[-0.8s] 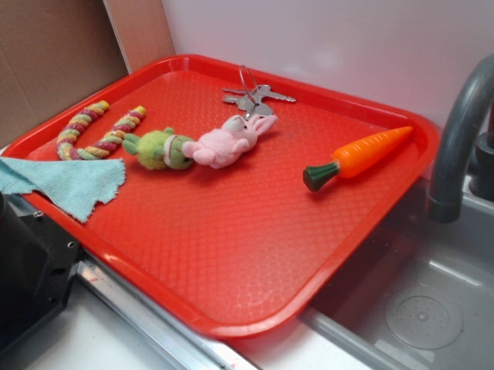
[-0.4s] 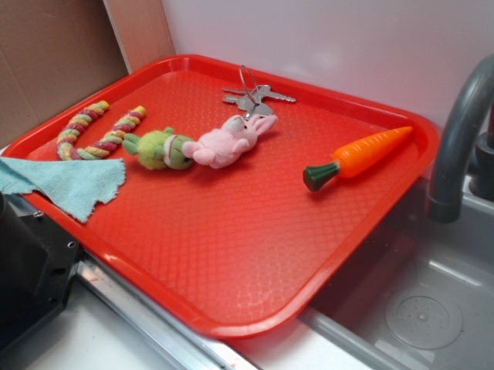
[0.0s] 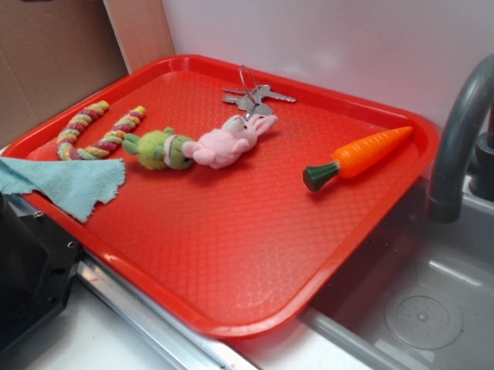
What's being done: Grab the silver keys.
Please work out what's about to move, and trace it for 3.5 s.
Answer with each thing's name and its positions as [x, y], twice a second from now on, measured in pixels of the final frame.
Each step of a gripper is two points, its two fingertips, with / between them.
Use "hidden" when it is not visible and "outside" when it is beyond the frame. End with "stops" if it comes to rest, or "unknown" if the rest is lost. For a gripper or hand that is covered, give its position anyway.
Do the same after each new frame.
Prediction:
robot's right gripper: [62, 2]/outside [124, 27]/[177, 20] [124, 26]/[177, 19] [126, 25]/[179, 18] [189, 53]/[237, 37] [211, 80]/[258, 69] [243, 89]/[273, 86] [249, 94]/[262, 93]

